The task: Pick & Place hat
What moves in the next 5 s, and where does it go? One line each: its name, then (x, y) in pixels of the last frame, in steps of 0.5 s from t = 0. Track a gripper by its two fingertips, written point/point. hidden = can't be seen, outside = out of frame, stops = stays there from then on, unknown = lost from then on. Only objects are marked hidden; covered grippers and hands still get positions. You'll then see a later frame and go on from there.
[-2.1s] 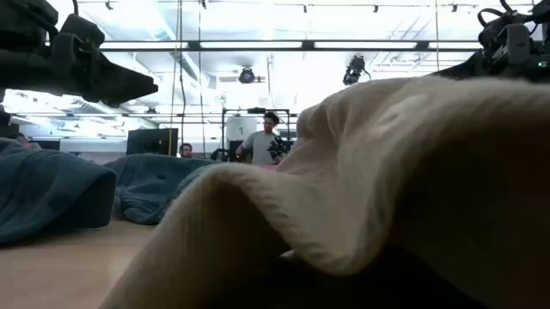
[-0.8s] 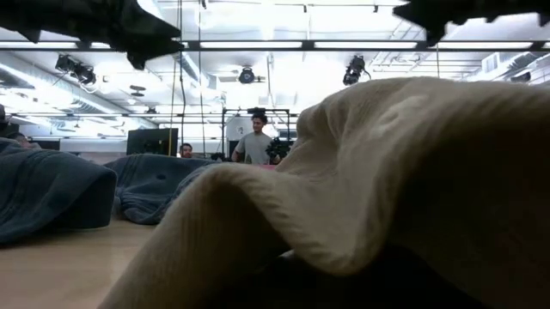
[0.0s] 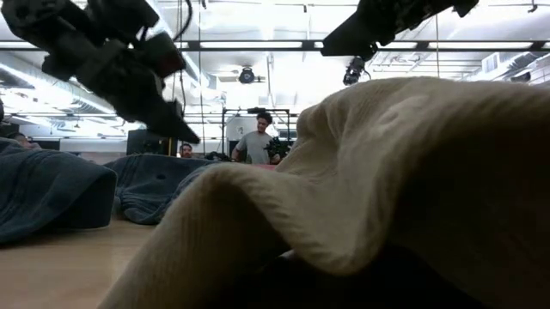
blue denim hat: (168, 189) (168, 194) (219, 123) (230, 113) (229, 132) (215, 155) hidden hidden hidden hidden hidden
robot's left gripper: (199, 146)/(189, 138) (188, 190)/(184, 189) (226, 118)/(225, 118) (227, 92)/(227, 93) (208, 128)/(207, 128) (216, 151)/(215, 152) (211, 182)/(209, 185) (228, 151)/(222, 157) (214, 103)/(200, 92) (117, 111)/(101, 90) outside
robot's right gripper: (324, 45)/(322, 52) (325, 47)/(323, 54) (332, 58)/(329, 65) (332, 59)/(329, 65) (332, 59)/(330, 66) (333, 60)/(330, 67) (337, 66)/(334, 73) (337, 66)/(335, 73) (339, 69)/(337, 76) (333, 103)/(331, 108) (318, 104)/(318, 109)

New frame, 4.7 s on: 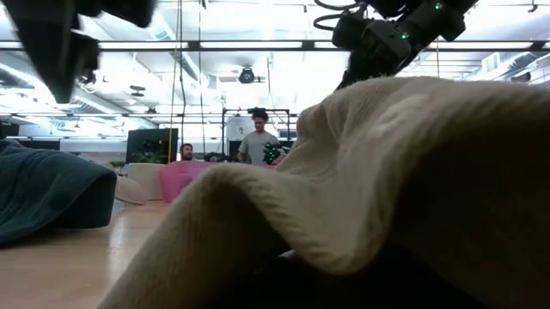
blue denim hat: (43, 191) (43, 191) (51, 147) (59, 103) (96, 102) (152, 129) (209, 155) (234, 164) stops
robot's left gripper: (60, 104)/(46, 78) outside outside outside (140, 66)/(138, 66) (221, 86)/(220, 86) (244, 143)/(243, 143) (258, 172)/(256, 173) (263, 167)/(256, 171) (255, 107)/(246, 106) (255, 60)/(243, 52)
robot's right gripper: (326, 109)/(325, 114) (315, 99)/(314, 105) (307, 88)/(307, 95) (307, 88)/(307, 95) (308, 88)/(308, 95) (313, 88)/(312, 95) (313, 89)/(312, 95) (313, 89)/(312, 96) (313, 87)/(313, 95) (361, 52)/(357, 64) (503, 32)/(479, 54)

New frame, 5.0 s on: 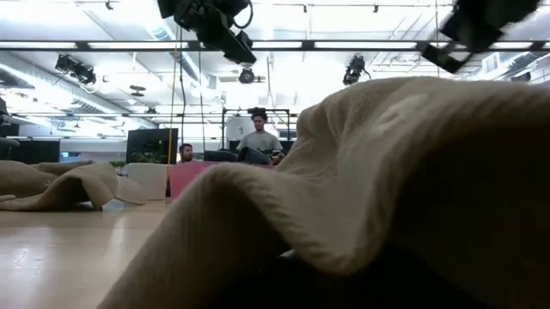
beige cloth hat: hidden hidden hidden hidden (543, 82) (424, 69) hidden hidden hidden hidden hidden
robot's left gripper: (255, 60)/(243, 52) (264, 55)/(253, 47) (261, 61)/(252, 54) (261, 61)/(251, 54) (261, 61)/(251, 54) (262, 61)/(252, 54) (262, 61)/(252, 54) (261, 61)/(251, 54) (261, 61)/(252, 54) (261, 62)/(252, 53) (263, 50)/(254, 36)
robot's right gripper: (503, 32)/(479, 54) outside outside outside outside (415, 36)/(415, 36) (389, 98)/(389, 98) (386, 144)/(385, 142) (379, 143)/(375, 137) (357, 51)/(347, 61) (393, 39)/(363, 63)

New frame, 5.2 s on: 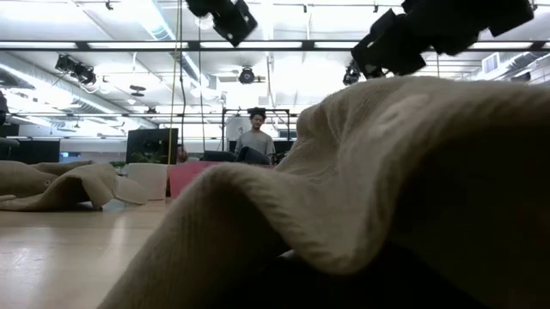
beige cloth hat: hidden hidden hidden hidden (406, 163) (393, 164) (381, 164) (371, 165) (371, 165) (369, 165) (360, 165)
beige cloth hat: (370, 197) (370, 197) (373, 204) (421, 163) (432, 67) (421, 97) (411, 126) (402, 150) (403, 149) (402, 150) (389, 151)
teal plastic bin: hidden hidden hidden hidden (398, 185) (388, 185) (378, 185) (370, 185) (370, 185) (367, 184) (355, 184)
robot's left gripper: (246, 33)/(229, 14) (215, 25)/(208, 12) (183, 75)/(180, 67) (164, 107)/(163, 98) (169, 103)/(168, 94) (175, 100)/(175, 91) (177, 99)/(178, 90) (180, 101)/(182, 93) stops
robot's right gripper: (409, 25)/(371, 56) (432, 71)/(380, 101) (425, 149)/(379, 159) (387, 127)/(384, 128) (404, 45)/(403, 45) (419, 93)/(419, 93) (406, 148)/(406, 147) (387, 136)/(384, 133) (385, 130)/(383, 129) (405, 111)/(408, 111) (397, 148)/(397, 148)

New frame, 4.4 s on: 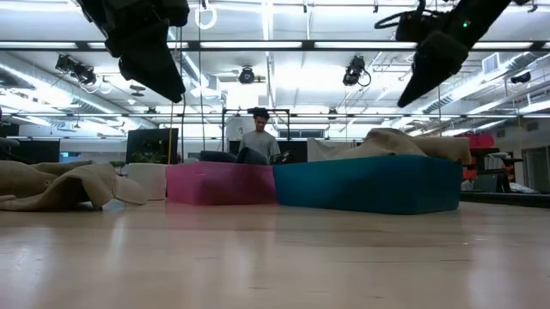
beige cloth hat: (371, 165) (362, 165) (352, 165) (342, 165) (342, 165) (342, 165) (342, 165) (342, 165) (344, 165) (353, 165) (361, 165)
beige cloth hat: (404, 149) (392, 151) (380, 153) (368, 154) (369, 152) (370, 150) (370, 150) (370, 150) (373, 150) (385, 150) (395, 149)
beige cloth hat: (64, 186) (64, 186) (64, 186) (64, 186) (64, 186) (64, 186) (64, 186) (64, 186) (103, 157) (171, 115) (227, 89)
teal plastic bin: (370, 185) (357, 184) (345, 184) (333, 184) (333, 184) (333, 184) (333, 184) (333, 184) (336, 184) (347, 184) (356, 184)
robot's left gripper: (180, 101)/(182, 93) (180, 101)/(182, 93) (181, 101)/(183, 93) (181, 101)/(183, 93) (179, 100)/(181, 91) (165, 70)/(157, 48) (122, 125)/(118, 124) (80, 168)/(74, 174) (103, 168)/(103, 168) (177, 97)/(177, 97) (219, 99)/(220, 99)
robot's right gripper: (399, 106)/(399, 106) (406, 150)/(406, 150) (380, 152)/(380, 152) (378, 171)/(378, 171) (367, 137)/(367, 137) (360, 102)/(360, 106) (359, 91)/(359, 96) (360, 89)/(360, 94) (341, 77)/(338, 81) (270, 30)/(274, 42) (229, 54)/(237, 55)

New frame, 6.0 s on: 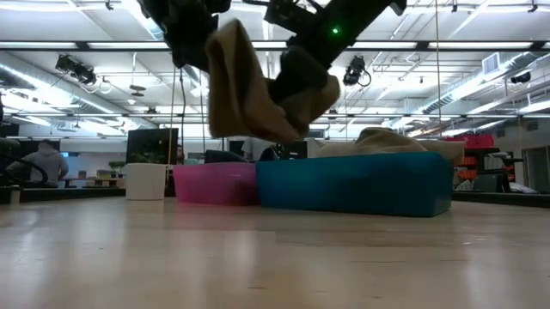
beige cloth hat: (361, 165) (361, 165) (361, 165) (339, 166) (322, 165) hidden hidden hidden hidden hidden hidden
beige cloth hat: (395, 149) (395, 149) (394, 153) (367, 159) (351, 159) stops
beige cloth hat: (265, 93) (368, 48) (432, 94) (419, 126) (421, 124) (403, 125) (379, 129) (354, 132) stops
teal plastic bin: (356, 184) (356, 184) (356, 184) (333, 184) (316, 183) stops
robot's right gripper: (266, 101)/(267, 100) (342, 60)/(341, 59) (413, 90)/(412, 90) (377, 126)/(375, 125) (376, 131)/(375, 130) (403, 81)/(401, 80) (343, 103)/(342, 102) (326, 132)/(322, 126) (348, 77)/(339, 70) (376, 142)/(376, 141) (367, 143)/(366, 143)

